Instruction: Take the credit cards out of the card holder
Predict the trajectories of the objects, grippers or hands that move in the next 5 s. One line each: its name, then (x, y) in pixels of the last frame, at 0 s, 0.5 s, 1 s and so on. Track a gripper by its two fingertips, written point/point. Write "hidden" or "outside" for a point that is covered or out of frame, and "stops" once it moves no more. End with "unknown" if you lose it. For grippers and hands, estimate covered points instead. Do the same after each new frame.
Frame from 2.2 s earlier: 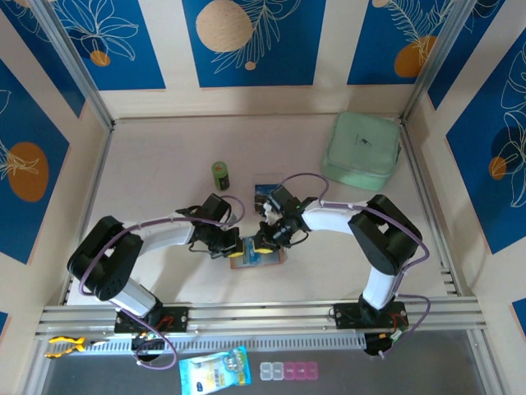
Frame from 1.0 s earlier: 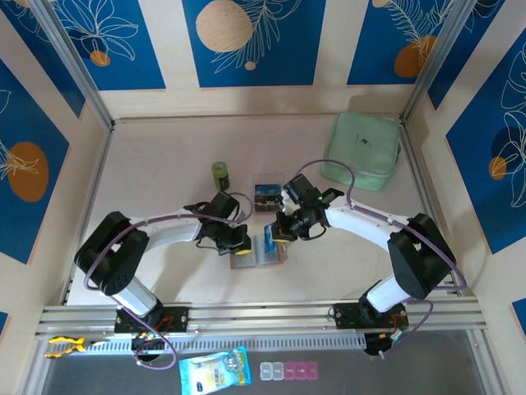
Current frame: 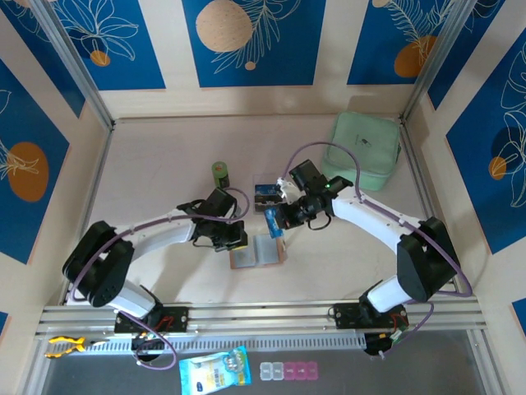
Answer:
blue credit card: (275, 222) (270, 200) (267, 187) (268, 189) (268, 189) hidden (268, 189) stops
robot's left gripper: (245, 245)/(246, 245) (234, 245)/(234, 245) (227, 245)/(228, 245) (227, 245)/(228, 244) (229, 246)/(230, 246) (230, 252)/(230, 252) (229, 254)/(230, 254) (229, 254)/(230, 254) (229, 254)/(229, 254) (234, 250)/(235, 249) (236, 251)/(237, 251)
robot's right gripper: (279, 224)/(279, 224) (276, 199)/(276, 198) (277, 185)/(277, 184) (278, 189)/(278, 185) (272, 181)/(274, 176) (256, 219)/(259, 218) (248, 246)/(254, 246) (249, 251)/(253, 251) (254, 252)/(255, 252) (257, 251)/(257, 251) (259, 250)/(259, 250)

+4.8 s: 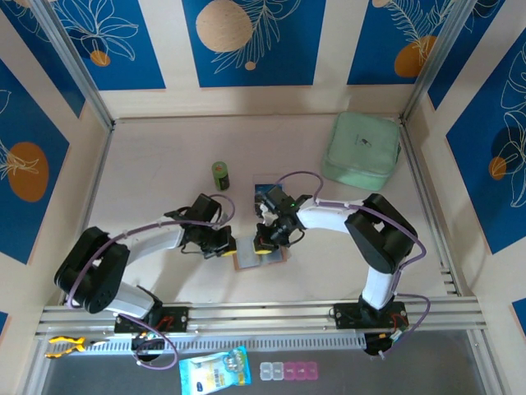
robot's left gripper: (235, 251)/(235, 251) (237, 249)/(238, 248) (236, 251)/(237, 251) (242, 251)/(243, 250) (247, 247)/(249, 246) (253, 246)/(256, 245) (255, 247)/(257, 246) (256, 248)/(257, 247) (260, 247)/(261, 247) stops
robot's right gripper: (258, 251)/(258, 251) (259, 249)/(260, 249) (259, 247)/(259, 247) (259, 247)/(259, 247) (263, 248)/(266, 249) (272, 247)/(274, 247) (264, 247)/(265, 248) (265, 250)/(265, 251) stops

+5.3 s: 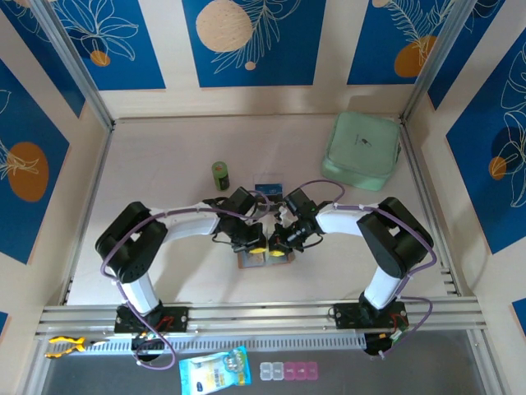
robot's left gripper: (263, 251)/(265, 250) (264, 252)/(265, 252) (265, 251)/(266, 251) (269, 251)/(270, 250) (270, 253)/(271, 253) (270, 253)/(271, 253) (270, 253)/(271, 252) (271, 252)/(272, 251) (275, 247)/(276, 246) stops
robot's right gripper: (269, 252)/(270, 252) (270, 253)/(271, 253) (273, 258)/(274, 259) (274, 258)/(275, 258) (277, 258)/(278, 258) (283, 255)/(283, 255) (276, 258)/(277, 258) (275, 260)/(276, 260) (277, 261)/(277, 261) (281, 260)/(282, 260) (284, 251)/(285, 252)

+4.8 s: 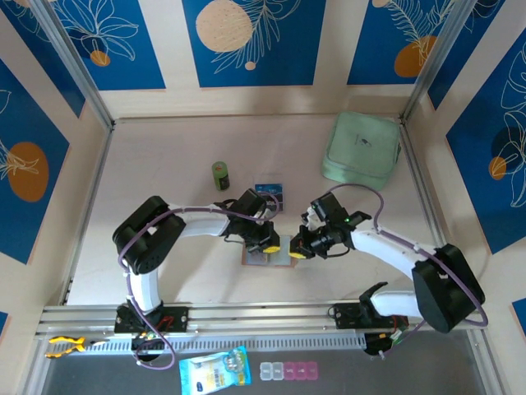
brown card holder: (269, 250) (269, 250) (269, 250) (269, 251) (270, 251) (270, 252) (270, 252) (271, 252) (278, 252) (287, 253) (288, 253)
white patterned credit card: (257, 250) (257, 250) (257, 250) (257, 250) (258, 251) (259, 251) (259, 251) (260, 252) (266, 252) (275, 252) (277, 252)
robot's left gripper: (278, 250)/(280, 249) (277, 249)/(279, 248) (264, 239)/(267, 238) (251, 246)/(253, 245) (248, 252)/(250, 251) (247, 251)/(249, 250) (246, 249)/(249, 248) stops
robot's right gripper: (290, 253)/(291, 253) (281, 260)/(281, 261) (285, 259)/(285, 259) (283, 251)/(284, 252) (273, 250)/(274, 250) (275, 249)/(276, 249) (278, 255)/(278, 255) (275, 254)/(275, 254) (285, 254)/(293, 255) (299, 253)/(313, 254) (304, 255)/(315, 257)

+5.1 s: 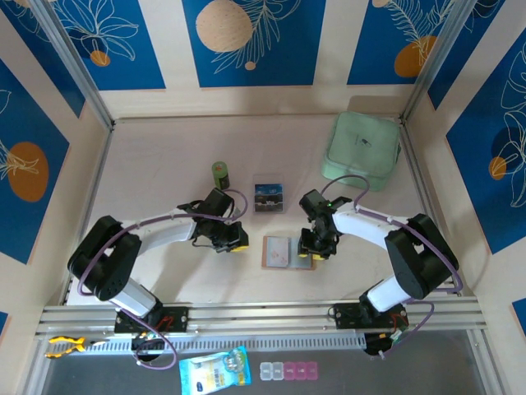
brown card holder: (288, 253) (264, 253) stops
white patterned credit card: (277, 252) (252, 253) stops
robot's right gripper: (304, 255)/(315, 257) (282, 254)/(291, 256) (280, 252)/(288, 253) (265, 246)/(270, 247) (258, 252)/(262, 253) (258, 253)/(261, 253) (256, 252)/(261, 253) (256, 252)/(264, 253) (260, 250)/(268, 250) (258, 248)/(265, 249) (257, 248)/(263, 249)

